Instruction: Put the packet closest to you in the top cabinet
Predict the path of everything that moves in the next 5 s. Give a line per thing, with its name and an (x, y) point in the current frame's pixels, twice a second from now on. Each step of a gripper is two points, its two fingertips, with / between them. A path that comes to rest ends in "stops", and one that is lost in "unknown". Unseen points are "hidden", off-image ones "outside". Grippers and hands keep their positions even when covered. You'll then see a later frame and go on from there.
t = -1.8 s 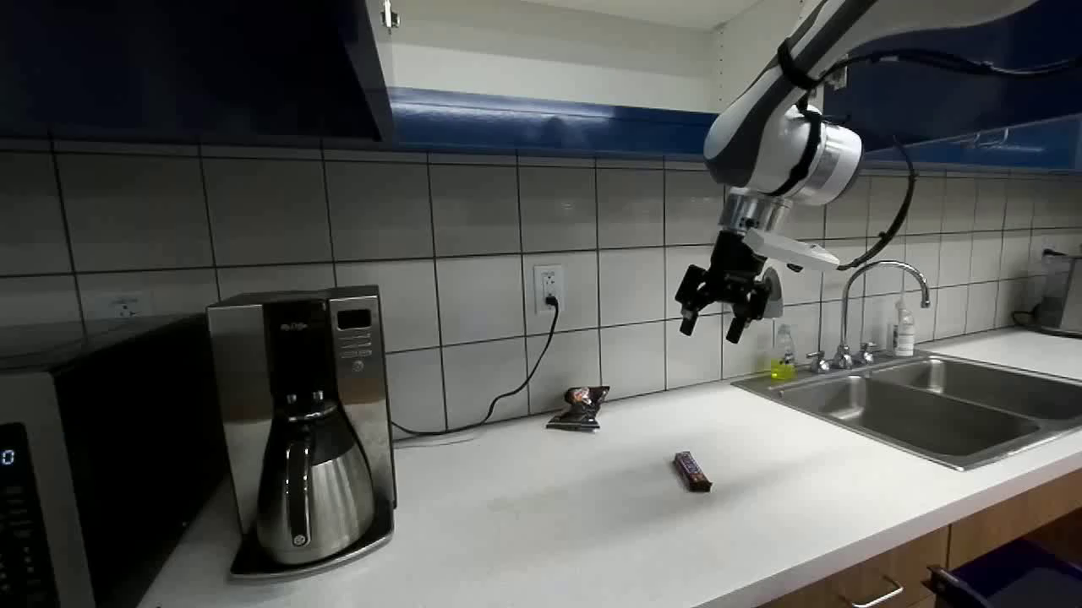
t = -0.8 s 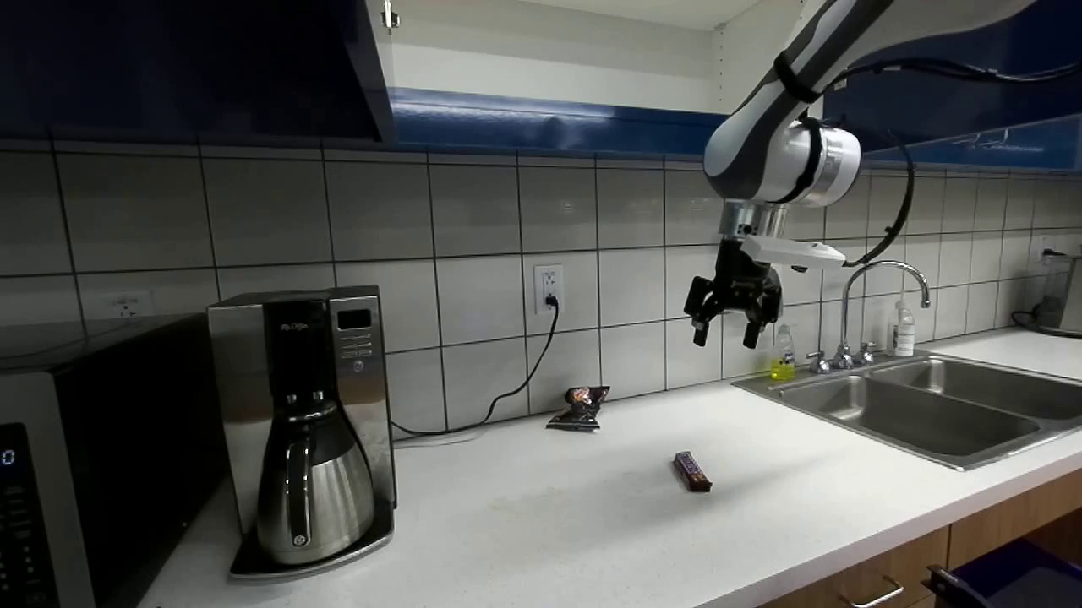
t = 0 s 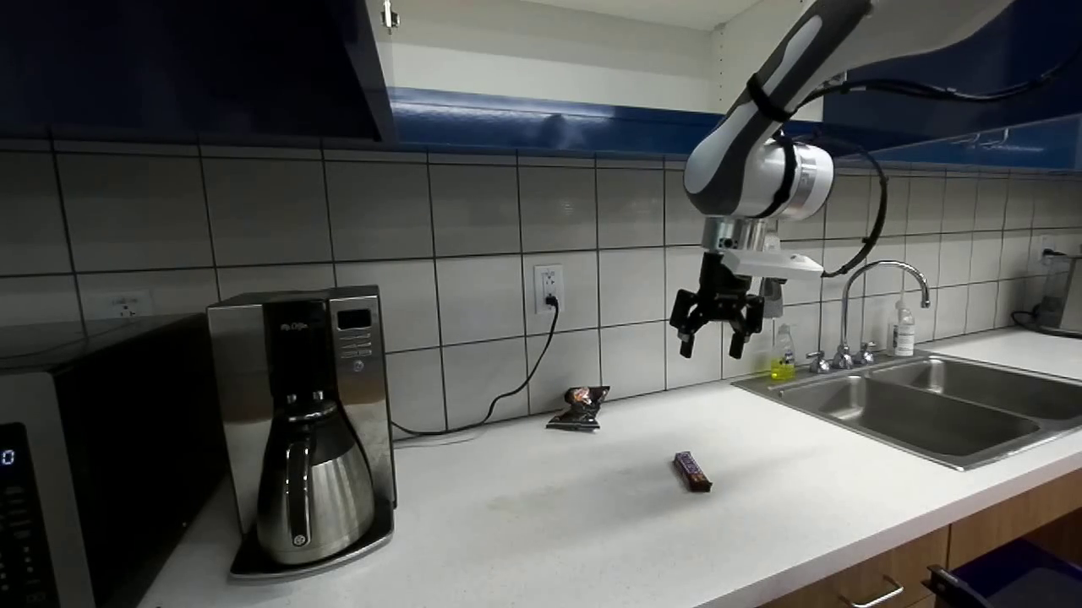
dark candy bar packet: (692, 471) (692, 471) (692, 471) (692, 471) (692, 471) (692, 471) (692, 471) (692, 471) (687, 466) (679, 457) (672, 448)
gripper: (733, 357)/(689, 357) (709, 377)/(665, 379) (699, 401)/(655, 403) (691, 429)/(648, 432) (693, 453)/(649, 457) (705, 461)/(659, 464) (712, 466)/(666, 469) (708, 472)/(674, 474) (700, 475)/(682, 477) (693, 469)/(675, 470) (677, 450)/(660, 452)

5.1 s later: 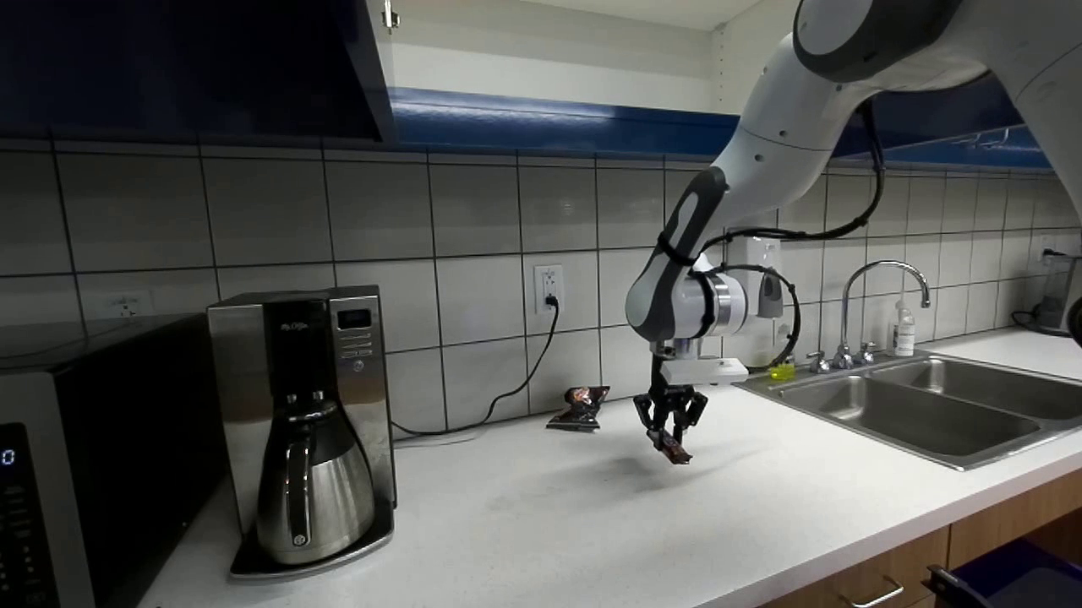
dark candy bar packet: (670, 446) (685, 446) (700, 446) (721, 442) (729, 413) (723, 354) (716, 284) (711, 214) (706, 146) (703, 93) (700, 52)
gripper: (675, 447)/(660, 450) (684, 442)/(669, 446) (705, 447)/(690, 451) (729, 448)/(713, 453) (738, 422)/(722, 427) (726, 357)/(710, 359) (723, 290)/(706, 291) (721, 221)/(705, 221) (712, 152)/(695, 150) (711, 100)/(694, 96) (705, 59)/(688, 53)

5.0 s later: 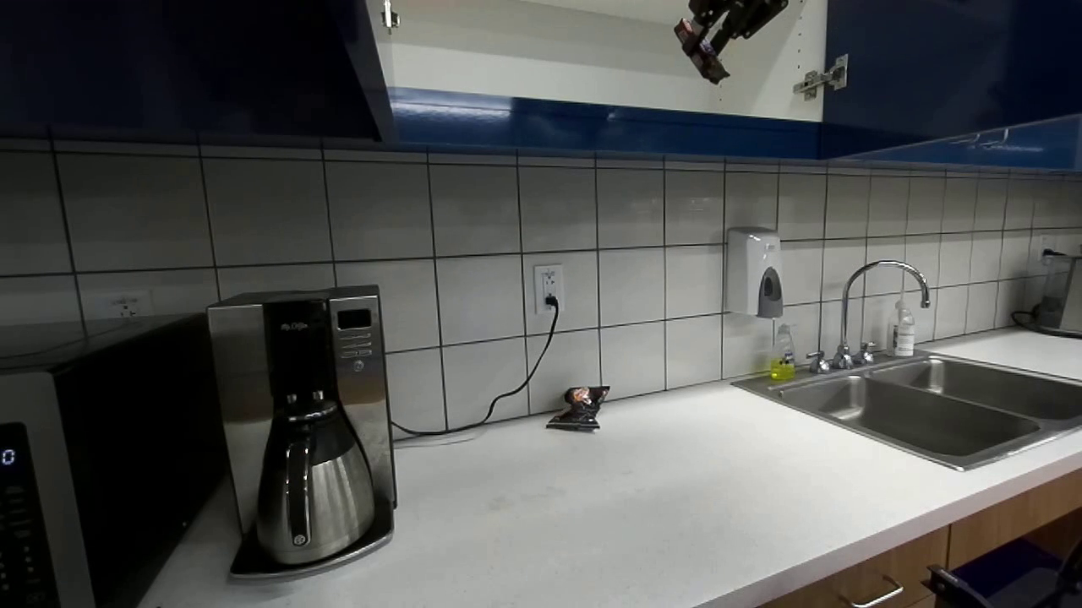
dark candy bar packet: (700, 52) (679, 38) (647, 52) (627, 70) (620, 80) (617, 81) (615, 82) (614, 90) (616, 99) stops
gripper: (705, 59)/(688, 53) (684, 44)/(667, 38) (653, 58)/(636, 53) (633, 77)/(617, 73) (626, 86)/(610, 82) (624, 87)/(608, 83) (623, 88)/(607, 84) (622, 92)/(603, 88) (633, 94)/(592, 85) (634, 98)/(593, 89) (642, 101)/(601, 92)

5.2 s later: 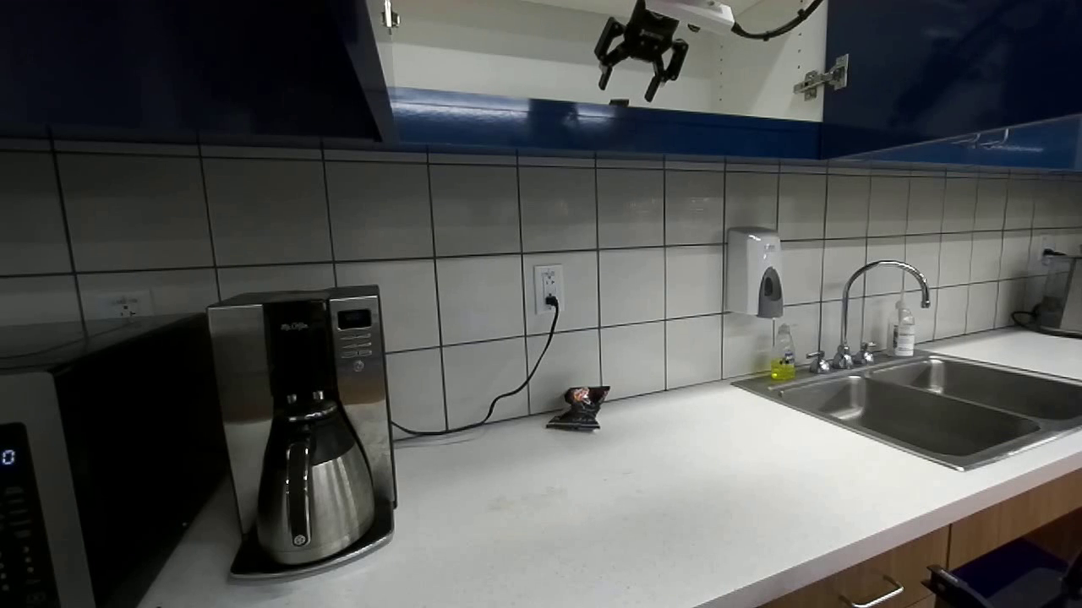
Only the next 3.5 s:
gripper: (646, 99)/(604, 89) (658, 82)/(615, 71) (680, 68)/(635, 56) (700, 84)/(655, 71) (708, 122)/(662, 112) (714, 174)/(671, 168) (723, 239)/(683, 237) (733, 290)/(694, 292)

